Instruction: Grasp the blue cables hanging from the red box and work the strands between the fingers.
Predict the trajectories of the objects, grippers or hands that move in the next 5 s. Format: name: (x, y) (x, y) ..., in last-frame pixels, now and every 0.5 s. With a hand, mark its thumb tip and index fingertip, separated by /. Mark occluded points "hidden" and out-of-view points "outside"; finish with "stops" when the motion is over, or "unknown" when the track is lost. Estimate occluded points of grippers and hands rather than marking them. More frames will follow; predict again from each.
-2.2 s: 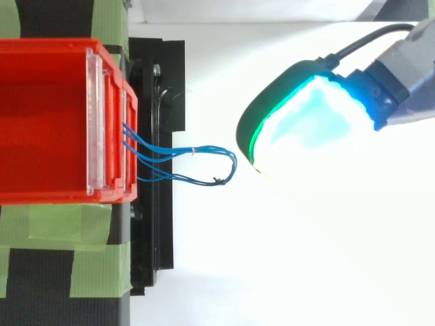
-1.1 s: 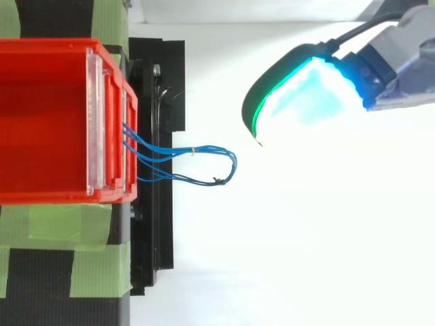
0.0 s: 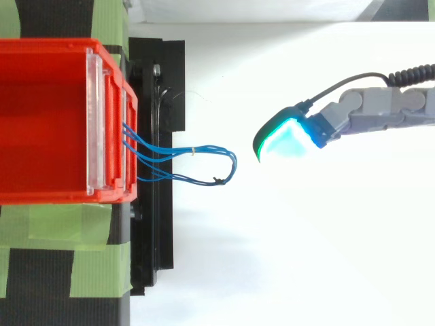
blue cable bundle: (182, 156) (182, 156) (182, 156) (182, 156) (182, 156) (182, 162) (181, 175) (190, 186) (203, 190) (207, 185) (208, 185)
robot hand: (434, 241)/(266, 162) (434, 143)/(278, 107) (333, 168)/(228, 129) (295, 173)/(194, 125) (253, 205)/(174, 149) (235, 226)/(160, 177) (232, 257)/(153, 210) (241, 276)/(155, 227) (247, 281)/(162, 229) (239, 278)/(166, 227) (237, 285)/(178, 247)

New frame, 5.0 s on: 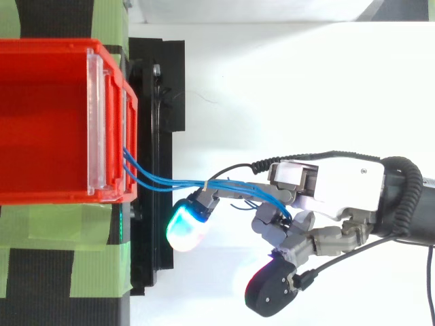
robot hand: (237, 285)/(178, 247) (235, 283)/(181, 249) (235, 283)/(184, 252) stops

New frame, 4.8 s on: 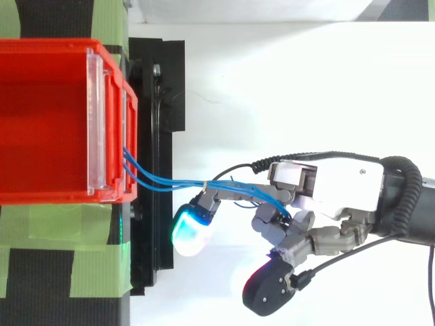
robot hand: (235, 283)/(185, 253) (235, 283)/(185, 253) (235, 283)/(185, 253) (235, 283)/(188, 256) (235, 283)/(191, 259) (235, 283)/(193, 260) (235, 283)/(190, 258) (235, 283)/(190, 257) (235, 283)/(189, 257) (235, 283)/(189, 257) (231, 282)/(186, 256)

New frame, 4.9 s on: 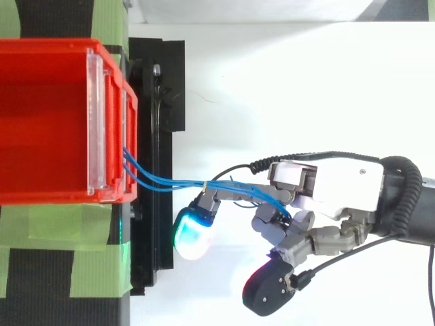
blue cable bundle: (208, 185) (205, 185) (198, 173) (203, 161) (222, 147) (233, 119) (240, 121) (241, 145) (244, 153) (245, 164) (245, 167)
robot hand: (235, 283)/(188, 257) (219, 278)/(175, 252) (182, 252)/(154, 234) (190, 233)/(156, 216) (245, 191)/(185, 178) (277, 128)/(210, 119) (282, 141)/(221, 125) (279, 183)/(227, 155) (281, 194)/(233, 164) (282, 202)/(238, 180) (269, 195)/(242, 185)

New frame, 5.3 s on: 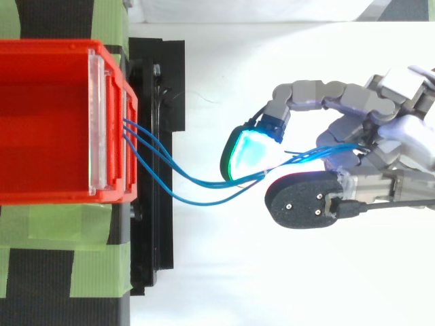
blue cable bundle: (245, 167) (245, 170) (245, 173) (245, 177) (245, 169) (245, 169) (245, 171) (246, 173) (245, 171) (245, 164) (244, 156)
robot hand: (260, 189)/(243, 185) (261, 192)/(247, 191) (261, 194)/(251, 196) (261, 197)/(254, 201) (258, 186)/(246, 186) (259, 185)/(246, 189) (261, 186)/(248, 196) (264, 189)/(252, 202) (260, 185)/(248, 199) (260, 175)/(244, 191) (259, 168)/(240, 182)

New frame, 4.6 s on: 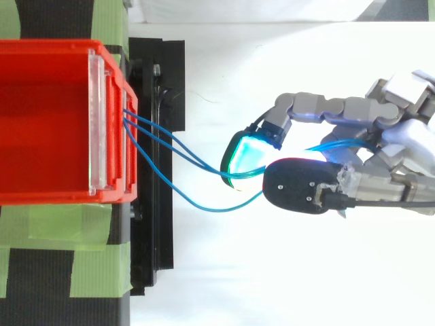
blue cable bundle: (245, 162) (244, 154) (243, 137) (248, 135) (251, 132) (253, 127) (255, 117) (256, 111) (256, 108) (256, 105) (255, 104)
robot hand: (260, 173)/(243, 190) (258, 167)/(240, 181) (257, 152)/(238, 153) (262, 150)/(247, 153) (260, 145)/(248, 149) (254, 135)/(239, 140) (258, 121)/(238, 133) (260, 110)/(240, 130) (260, 105)/(240, 134) (261, 98)/(239, 133) (262, 95)/(243, 127)

